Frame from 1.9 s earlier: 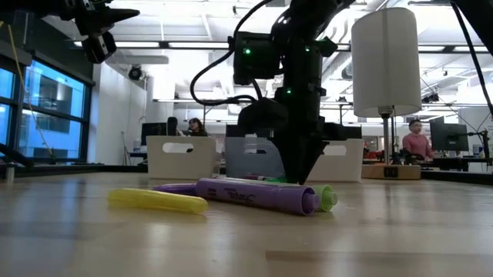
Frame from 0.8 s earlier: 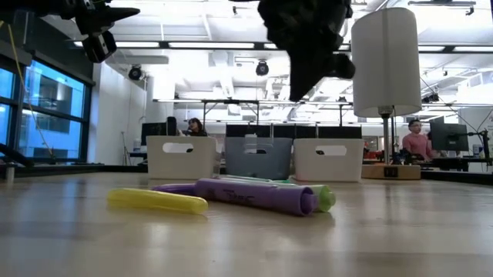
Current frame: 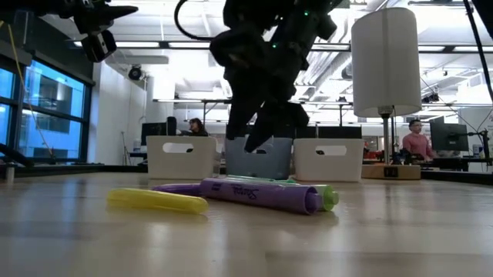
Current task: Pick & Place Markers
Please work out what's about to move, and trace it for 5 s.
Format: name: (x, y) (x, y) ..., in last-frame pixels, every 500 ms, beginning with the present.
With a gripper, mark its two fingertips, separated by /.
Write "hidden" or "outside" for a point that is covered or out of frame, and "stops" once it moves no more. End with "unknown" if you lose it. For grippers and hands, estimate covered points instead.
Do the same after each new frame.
pink marker: (255, 179) (255, 179) (255, 179) (255, 179) (255, 179) (255, 170) (257, 130) (258, 120) (259, 111) (260, 107) (263, 124)
robot's right gripper: (229, 138)/(245, 149) (207, 144)/(221, 153) (210, 171)/(226, 173) (232, 192)/(248, 191) (248, 205)/(250, 205) (246, 178)/(248, 178) (241, 123)/(243, 123) (283, 99)/(285, 99) (271, 103)/(272, 103) (255, 106)/(257, 106) (257, 118)/(259, 119)

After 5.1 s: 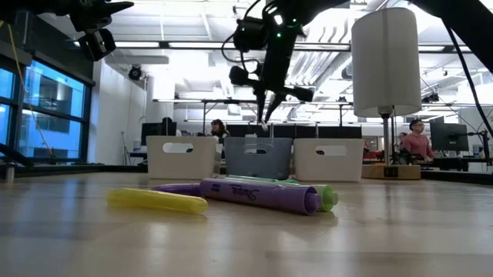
slim dark green marker: (263, 182) (263, 182) (263, 182) (263, 182) (263, 182) (263, 182) (263, 182) (263, 182) (265, 182) (269, 173) (267, 117)
robot's right gripper: (261, 123)/(263, 123) (262, 130)/(266, 131) (253, 124)/(265, 126) (252, 95)/(262, 99) (249, 76)/(262, 83) (251, 79)/(270, 90) (256, 148)/(281, 154) (256, 171)/(282, 172) (271, 203)/(294, 200) (287, 203)/(292, 202) (284, 125)/(289, 125)

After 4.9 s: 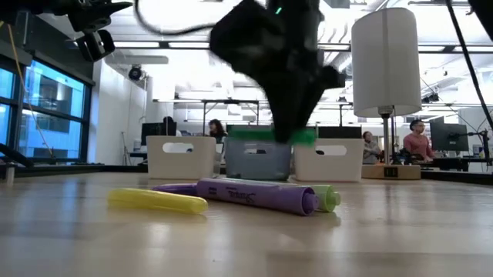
slim dark green marker: (272, 135) (249, 44) (233, 3) (227, 1) (227, 1) (233, 1) (232, 2) (215, 55) (189, 107) hidden hidden
robot's left gripper: outside outside outside outside outside outside outside (212, 43)/(215, 38) (190, 95)/(194, 92) (195, 110)/(200, 108) (190, 119)/(199, 116)
robot's right gripper: (287, 147)/(292, 147) (255, 44)/(260, 47) outside/(220, 1) outside outside outside outside/(239, 2) outside outside outside outside

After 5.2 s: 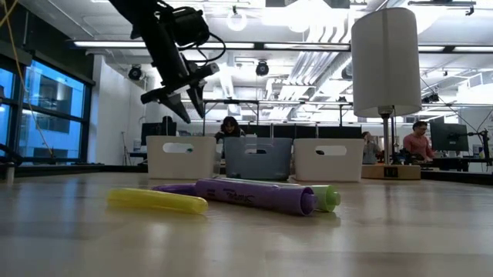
thick light green highlighter: (282, 193) (282, 193) (282, 193) (282, 193) (282, 193) (282, 193) (282, 193) (284, 192) (286, 192) (285, 189) (289, 173)
robot's left gripper: (189, 119)/(201, 115) (202, 74)/(212, 67) (184, 40)/(193, 29) (118, 28)/(123, 11) (63, 19)/outside (71, 18)/outside (71, 18)/outside (70, 18)/outside (70, 17)/outside (70, 13)/outside (69, 13)/outside
robot's right gripper: outside outside outside outside/(288, 11) (286, 51)/(305, 80) (268, 138)/(293, 148) (280, 178)/(305, 179) (294, 191)/(317, 185) (298, 191)/(315, 185) (303, 215)/(315, 205) (309, 213)/(313, 209)

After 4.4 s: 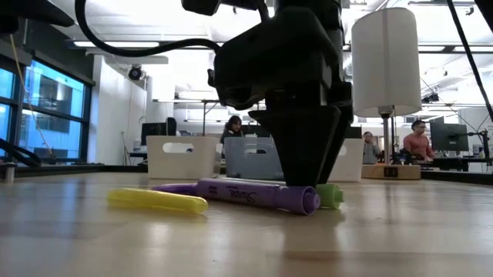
thick light green highlighter: (285, 192) (288, 175) (292, 159) (293, 149) hidden hidden hidden hidden hidden hidden (236, 62)
thick purple highlighter: (259, 196) (254, 196) (249, 197) (253, 196) (268, 193) (283, 190) (298, 188) (311, 186) (324, 184) (334, 182) (344, 181)
robot's left gripper: (70, 14)/outside (69, 13)/outside (69, 13)/outside (80, 6)/outside outside outside outside outside outside outside (229, 58)/(232, 53)
robot's right gripper: (303, 215)/(316, 205) (308, 214)/(314, 209) (318, 210)/(321, 208) (309, 116)/(312, 117) (275, 30)/(279, 34) outside outside outside outside outside outside

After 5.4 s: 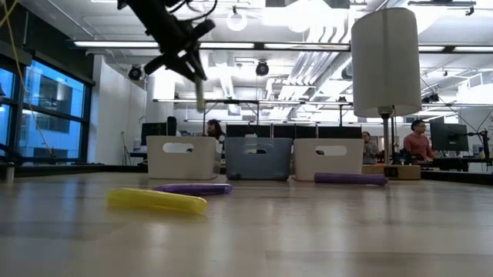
thick light green highlighter: (200, 92) (187, 113) (187, 134) hidden hidden hidden hidden hidden hidden hidden hidden
robot's left gripper: (199, 81)/(203, 79) (189, 104)/(194, 102) (189, 114)/(196, 110) (190, 114)/(198, 109) (202, 100)/(209, 94) (211, 74)/(217, 64) (199, 60)/(205, 46) (192, 107)/(200, 90) (168, 172)/(181, 161) (175, 187)/(187, 182) (173, 207)/(183, 214)
robot's right gripper: outside/(335, 1) (319, 13)/(327, 16) (319, 14)/(326, 17) (321, 15)/(328, 17) (325, 15)/(332, 18) (315, 19)/(321, 24) (320, 11)/(324, 16) outside outside outside outside

